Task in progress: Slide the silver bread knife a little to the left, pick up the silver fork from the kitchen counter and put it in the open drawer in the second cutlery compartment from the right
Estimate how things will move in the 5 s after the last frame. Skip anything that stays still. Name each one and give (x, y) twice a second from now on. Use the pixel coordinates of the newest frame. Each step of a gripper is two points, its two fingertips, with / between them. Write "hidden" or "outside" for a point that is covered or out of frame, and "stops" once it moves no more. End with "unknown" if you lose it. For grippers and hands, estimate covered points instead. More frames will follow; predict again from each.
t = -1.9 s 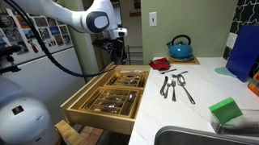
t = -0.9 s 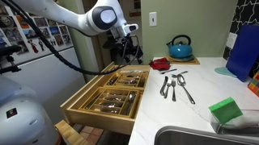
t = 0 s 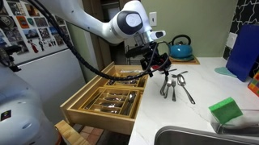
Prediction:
gripper: (167, 75)/(152, 76) (170, 82)/(155, 80) (171, 80)/(156, 79) (178, 85)/(162, 83) (182, 89)/(166, 87) (181, 90)/(165, 88) (181, 90)/(165, 88) (180, 90)/(165, 89) (178, 89)/(163, 88) (175, 88)/(161, 87) (173, 88)/(162, 88)

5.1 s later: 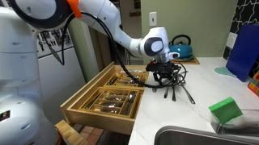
silver fork: (168, 89) (168, 89) (168, 89) (168, 89) (168, 89) (167, 88) (161, 82) (143, 70) (133, 68) (129, 71) (128, 72)
gripper: (173, 88)/(162, 87) (173, 86)/(163, 86) (170, 89)/(161, 88) (170, 89)/(163, 88) (171, 89)/(165, 88) (168, 89)/(167, 89) (165, 84)/(164, 83) (145, 70)/(144, 70) (135, 68)/(134, 68) (131, 72)/(131, 71) (130, 73)/(129, 72)

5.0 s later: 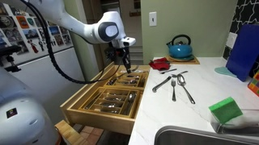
silver fork: (128, 72) (117, 85) (112, 97) (109, 99) (109, 100) (110, 103) (110, 105) stops
gripper: (130, 73)/(129, 72) (119, 85)/(119, 85) (113, 97)/(114, 97) (111, 100)/(111, 99) (111, 100)/(111, 99) (111, 102)/(112, 102) (112, 103)/(112, 103) (111, 104)/(113, 102) (113, 96)/(113, 95) (114, 91)/(114, 88) (119, 81)/(114, 79)

